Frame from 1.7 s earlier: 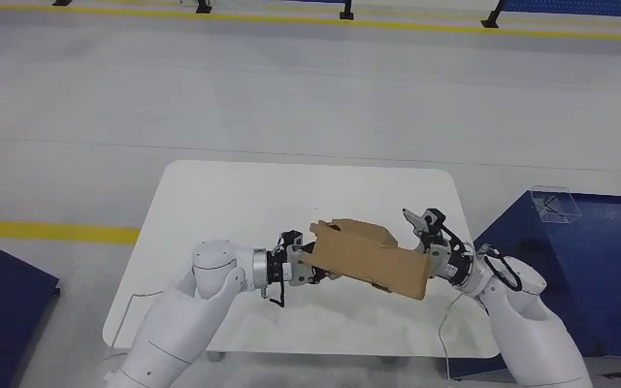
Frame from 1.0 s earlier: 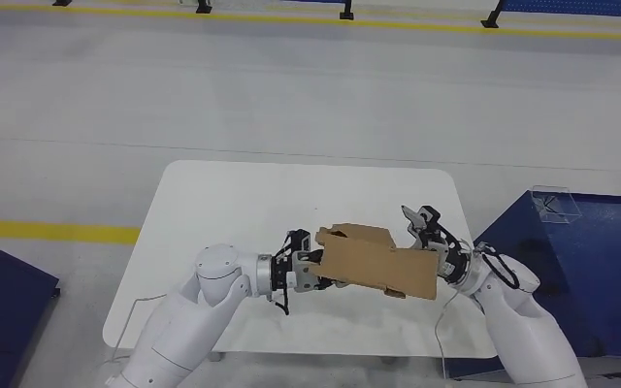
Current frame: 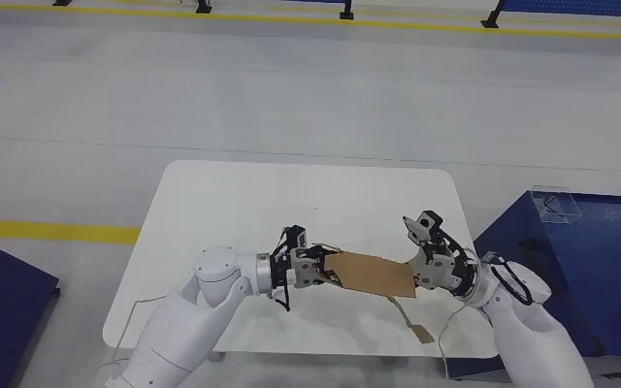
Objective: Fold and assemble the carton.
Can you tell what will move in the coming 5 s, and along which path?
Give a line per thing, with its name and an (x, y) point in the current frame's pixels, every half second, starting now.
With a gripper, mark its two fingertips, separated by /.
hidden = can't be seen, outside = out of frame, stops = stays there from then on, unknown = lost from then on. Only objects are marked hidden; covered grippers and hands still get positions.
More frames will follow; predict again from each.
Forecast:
brown cardboard carton: (372, 276) (374, 270) (377, 264) (378, 260) (380, 255) (385, 256) (376, 264) (368, 271) (362, 275) (360, 274) (368, 267)
robot's left gripper: (354, 261)/(354, 261) (355, 265)/(355, 265) (356, 267)/(356, 267) (344, 280)/(348, 240) (340, 287)/(344, 233) (312, 265)/(310, 220) (289, 227)/(287, 203) (305, 243)/(325, 234) (320, 258)/(345, 250) (328, 262)/(354, 263) (318, 256)/(344, 256)
robot's right gripper: (406, 217)/(367, 276) (410, 207)/(376, 263) (381, 232)/(374, 247) (380, 236)/(380, 237) (381, 235)/(380, 236) (393, 244)/(393, 245) (375, 258)/(374, 258) (368, 263)/(368, 263) (363, 265)/(363, 266) (354, 274)/(354, 274) (363, 261)/(362, 262)

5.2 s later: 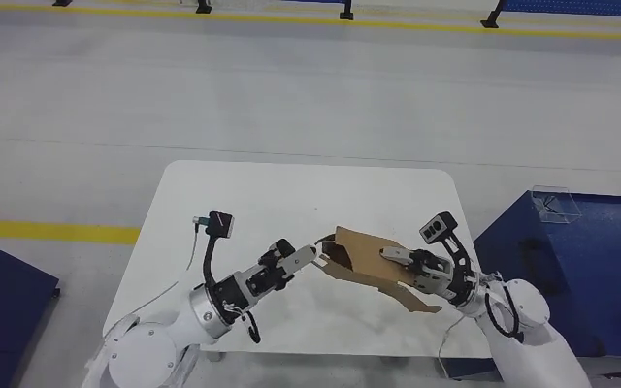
brown cardboard carton: (372, 264) (377, 268) (383, 267) (387, 262) (385, 255) (383, 265) (382, 282) (391, 268) (405, 263) (407, 268) (408, 270)
robot's left gripper: (298, 249)/(313, 250) (294, 263)/(313, 250) (304, 271)/(329, 260) (305, 270)/(331, 252) (298, 270)/(320, 257) (312, 284)/(348, 274) (327, 290)/(367, 284) (314, 274)/(348, 269) (290, 263)/(318, 253) (312, 256)/(346, 262) (305, 251)/(346, 251)
robot's right gripper: (378, 251)/(377, 251) (386, 256)/(386, 256) (389, 256)/(388, 256) (404, 247)/(404, 247) (398, 238)/(398, 238) (385, 258)/(384, 259) (382, 270)/(382, 270) (388, 255)/(388, 256) (416, 234)/(415, 235) (409, 244)/(408, 244) (405, 259)/(404, 260)

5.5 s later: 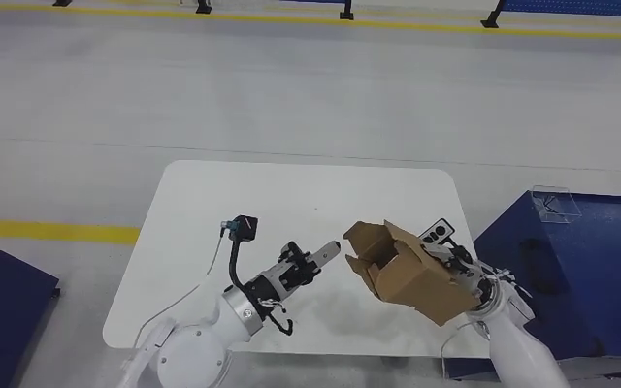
brown cardboard carton: (408, 273) (404, 276) (399, 279) (393, 283) (394, 284) (394, 289) (396, 297) (399, 304) (404, 300) (402, 299) (411, 287)
robot's left gripper: (304, 250)/(338, 245) (315, 260)/(350, 259) (324, 263)/(366, 259) (311, 253)/(344, 253) (315, 261)/(362, 263) (271, 230)/(308, 231) (295, 256)/(340, 272) (318, 274)/(369, 294) (317, 267)/(369, 281) (290, 266)/(338, 273) (290, 266)/(338, 273)
robot's right gripper: (420, 246)/(419, 246) (416, 245)/(415, 245) (405, 253)/(404, 254) (392, 261)/(391, 261) (392, 261)/(391, 261) (392, 259)/(392, 260) (389, 268)/(388, 268) (384, 276)/(384, 276) (392, 268)/(392, 269) (392, 268)/(391, 269) (418, 206)/(418, 206)

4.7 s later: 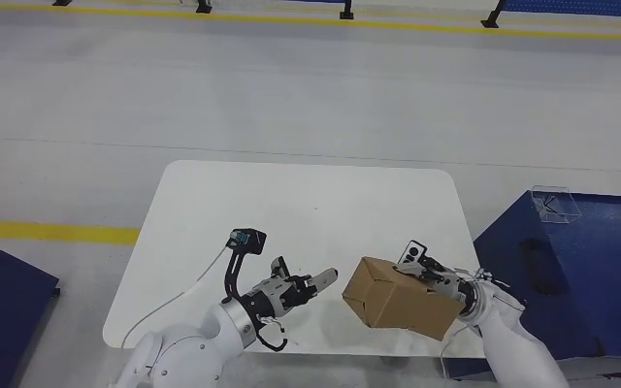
brown cardboard carton: (401, 298) (417, 280) (434, 263) (402, 269) (371, 278) (356, 267) stops
robot's left gripper: (290, 266)/(338, 273) (290, 266)/(338, 273) (290, 266)/(338, 273) (290, 266)/(338, 273) (290, 266)/(338, 273) (290, 266)/(338, 273) (290, 266)/(338, 273) (290, 266)/(338, 273) (290, 266)/(338, 273) (299, 257)/(350, 266) (298, 246)/(353, 255)
robot's right gripper: (392, 267)/(392, 268) (437, 195)/(437, 195) (441, 270)/(441, 270) (409, 276)/(409, 276) (383, 288)/(382, 287) (394, 254)/(379, 254) (414, 224)/(414, 224) (445, 219)/(419, 249) (463, 211)/(414, 267) (457, 227)/(422, 284) (459, 234)/(444, 283)

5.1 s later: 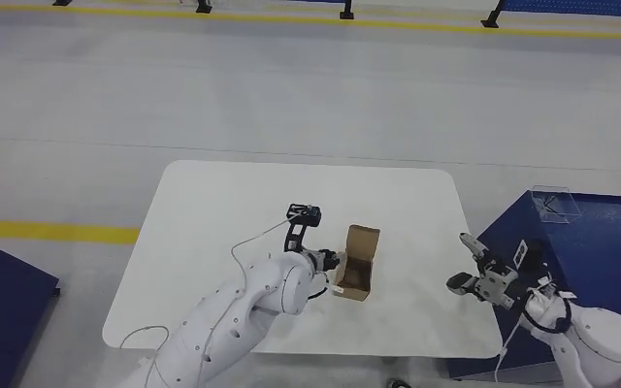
robot's left gripper: (293, 247)/(347, 256) (299, 257)/(350, 268) (301, 259)/(351, 267) (303, 259)/(352, 267) (304, 256)/(354, 264) (306, 250)/(355, 257) (331, 241)/(364, 255) (337, 243)/(371, 254) (346, 242)/(376, 250) (355, 243)/(370, 247) (365, 242)/(365, 242)
robot's right gripper: (462, 232)/(449, 279) (407, 257)/(439, 289) (373, 264)/(411, 288) (364, 270)/(404, 294) (367, 262)/(404, 290) (369, 258)/(402, 288) (385, 253)/(408, 288) stops

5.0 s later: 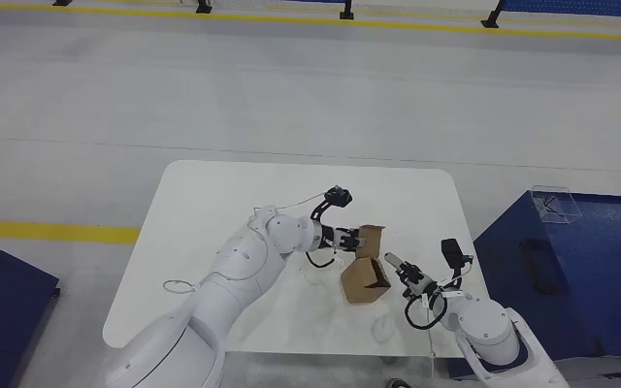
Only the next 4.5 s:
brown cardboard carton: (365, 269) (355, 257) (351, 251) (344, 253) (333, 257) (338, 264) (348, 270) (356, 273) (360, 273) (361, 274)
robot's left gripper: (365, 242)/(365, 242) (348, 229)/(348, 229) (349, 238)/(349, 238) (334, 233)/(334, 233) (316, 238)/(316, 238) (324, 246)/(348, 250) (336, 251)/(369, 268) (344, 254)/(380, 272) (351, 260)/(388, 283) (355, 260)/(391, 283)
robot's right gripper: (385, 253)/(408, 288) (384, 253)/(408, 287) (369, 254)/(398, 286) (384, 244)/(406, 279) (377, 249)/(402, 282) (378, 257)/(411, 289) (377, 256)/(408, 290) (390, 256)/(418, 291) (376, 262)/(411, 293) (380, 259)/(414, 291)

